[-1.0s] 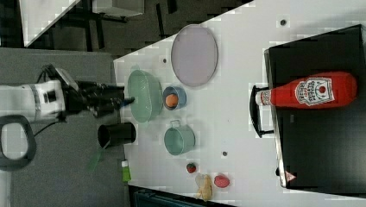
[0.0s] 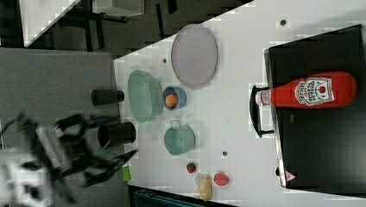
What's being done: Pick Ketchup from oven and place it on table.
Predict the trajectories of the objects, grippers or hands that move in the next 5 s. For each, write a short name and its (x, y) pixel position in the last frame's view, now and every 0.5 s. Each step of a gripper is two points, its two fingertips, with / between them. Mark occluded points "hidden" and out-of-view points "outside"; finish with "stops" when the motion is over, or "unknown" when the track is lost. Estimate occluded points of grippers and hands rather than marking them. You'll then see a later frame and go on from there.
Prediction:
red ketchup bottle: (313, 91) (313, 91) (315, 92) (318, 92) (325, 97) (319, 102) (298, 106) (237, 106) (173, 105) (158, 106) (190, 109)
black robot gripper: (117, 119)/(138, 150) (221, 109)/(231, 148) (256, 95)/(265, 134) (290, 80)/(299, 121) (310, 80)/(314, 117) (306, 84)/(308, 119) (284, 88)/(285, 124) (225, 93)/(231, 122) (162, 98)/(174, 119) (149, 101)/(162, 119) (180, 103)/(191, 121)

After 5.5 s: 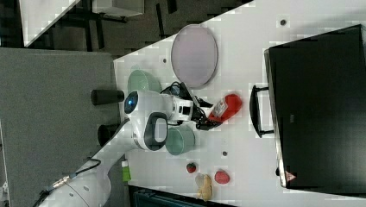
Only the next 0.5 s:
black robot gripper: (213, 105)/(222, 123) (180, 94)/(191, 115)

